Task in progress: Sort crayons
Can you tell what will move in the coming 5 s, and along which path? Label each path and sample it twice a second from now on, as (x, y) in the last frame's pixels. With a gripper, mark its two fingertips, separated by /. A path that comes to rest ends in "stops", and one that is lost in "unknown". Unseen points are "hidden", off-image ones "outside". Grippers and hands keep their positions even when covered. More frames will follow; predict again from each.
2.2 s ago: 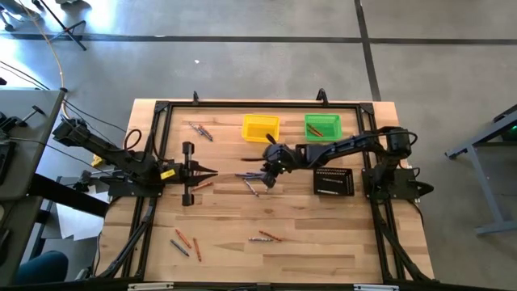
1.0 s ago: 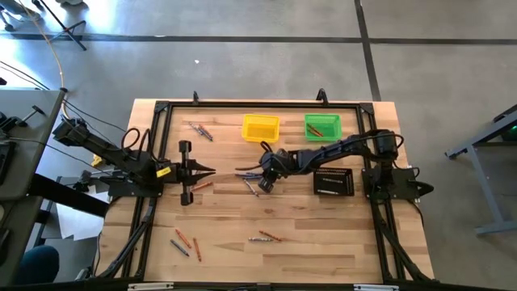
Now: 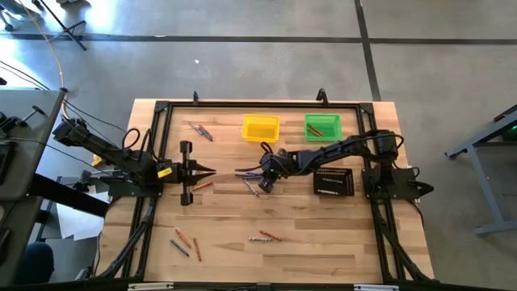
dark blue crayon: (256, 174) (254, 172) (254, 169) (257, 144) (260, 127) (262, 127) (263, 132) stops
robot's right gripper: (262, 174)/(264, 170) (262, 176)/(264, 172) (261, 175)/(261, 175) (258, 156)/(259, 156) (263, 129)/(263, 129) (264, 130)/(267, 128) (258, 154)/(260, 150) (265, 181)/(266, 175) (266, 173)/(271, 170) (268, 182)/(273, 180) (267, 181)/(272, 180)

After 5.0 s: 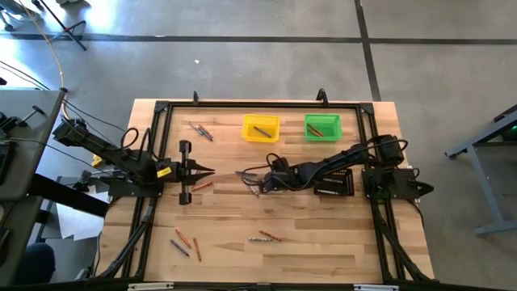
robot's left gripper: (215, 171)/(215, 172) (215, 172)/(215, 172) (215, 172)/(215, 173) (215, 172)/(215, 173) (215, 172)/(215, 173) (215, 173)/(215, 174) (211, 184)/(211, 184) stops
robot's right gripper: (267, 181)/(272, 180) (266, 180)/(271, 177) (268, 180)/(273, 177) (267, 180)/(272, 177) (266, 180)/(272, 178) (268, 181)/(273, 179) (269, 181)/(272, 179) (270, 180)/(271, 180) (271, 176)/(272, 176) (283, 163)/(283, 163) (301, 159)/(301, 159)

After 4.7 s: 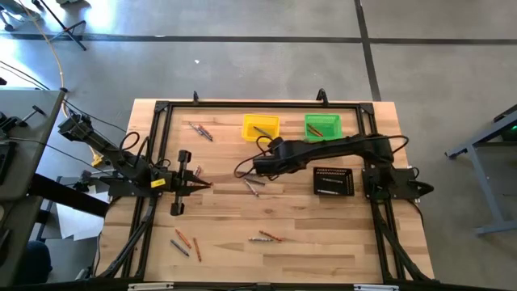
robot's right gripper: (288, 158)/(288, 158) (321, 162)/(321, 162) (327, 173)/(327, 173) (326, 176)/(328, 176) (326, 182)/(330, 181) (271, 202)/(274, 199) (251, 237)/(253, 234) (267, 231)/(270, 227) (269, 234)/(273, 228) stops

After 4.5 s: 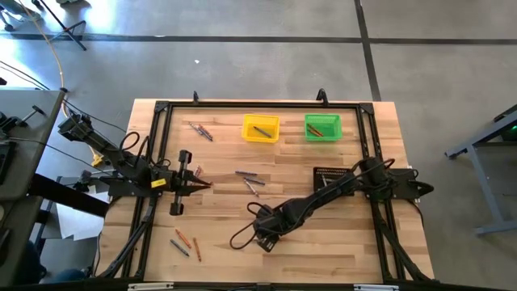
robot's right gripper: (269, 235)/(273, 230) (271, 234)/(276, 228) (272, 238)/(277, 232) (274, 235)/(278, 231) (277, 229)/(277, 229) (277, 208)/(277, 208) (296, 158)/(296, 158) (319, 127)/(319, 127) (327, 118)/(327, 118) (327, 119)/(329, 119) (319, 119)/(324, 119)

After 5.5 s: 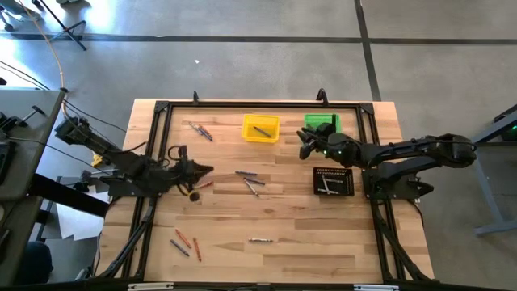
robot's left gripper: (214, 168)/(214, 168) (202, 156)/(203, 157) (198, 144)/(198, 145) (194, 139)/(194, 139) (196, 129)/(196, 133) stops
robot's right gripper: (297, 132)/(301, 129) (294, 137)/(298, 135) stops

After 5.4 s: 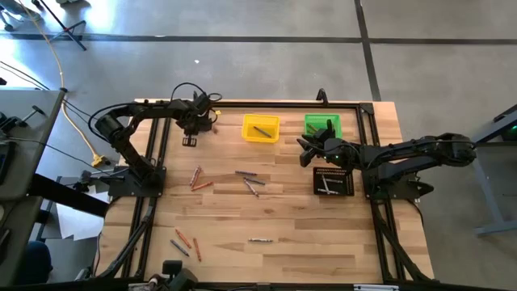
orange crayon: (211, 126) hidden hidden (242, 117) (254, 120) (267, 131) (280, 141) (283, 145) stops
dark blue crayon: (209, 128) (222, 118) (230, 112) hidden hidden hidden (230, 112) stops
robot's left gripper: (193, 130)/(193, 131) (192, 134)/(192, 134) (208, 130)/(208, 130) (241, 118)/(241, 118) (255, 119)/(255, 119) (267, 132)/(267, 132) (282, 142)/(282, 142) (284, 146)/(284, 146) stops
robot's right gripper: (297, 140)/(301, 136) (297, 140)/(301, 136) (298, 141)/(302, 137) (299, 142)/(303, 139) (306, 134)/(311, 131) (291, 133)/(293, 129) (294, 147)/(294, 142) (295, 143)/(295, 137) (292, 144)/(293, 139) (281, 145)/(282, 139) (279, 140)/(279, 140)

